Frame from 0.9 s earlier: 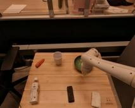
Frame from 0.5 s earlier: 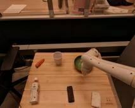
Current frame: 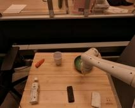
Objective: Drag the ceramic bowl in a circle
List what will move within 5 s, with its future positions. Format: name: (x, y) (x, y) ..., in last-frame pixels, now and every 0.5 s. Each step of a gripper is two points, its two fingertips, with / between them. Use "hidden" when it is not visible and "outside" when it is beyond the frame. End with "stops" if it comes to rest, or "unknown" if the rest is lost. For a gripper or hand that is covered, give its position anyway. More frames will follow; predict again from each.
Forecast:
robot's right gripper: (85, 76)/(81, 72) (88, 75)/(78, 66) (91, 75)/(81, 65) (92, 76)/(83, 67) (91, 77)/(85, 70) (89, 73)/(88, 71) (88, 73)/(88, 72) stops

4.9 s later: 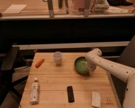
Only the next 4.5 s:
green ceramic bowl: (84, 66) (84, 66) (84, 66) (83, 67) (81, 70) (78, 70) (75, 72) (72, 74) (69, 75) (66, 76)
robot's right gripper: (88, 73)/(88, 73) (88, 73)/(88, 73) (88, 73)/(88, 73) (87, 75)/(86, 74) (86, 77)/(85, 76) (83, 77)/(82, 76) (82, 79)/(81, 79) (79, 79)/(78, 79) (76, 80)/(75, 80) (73, 82)/(72, 82)

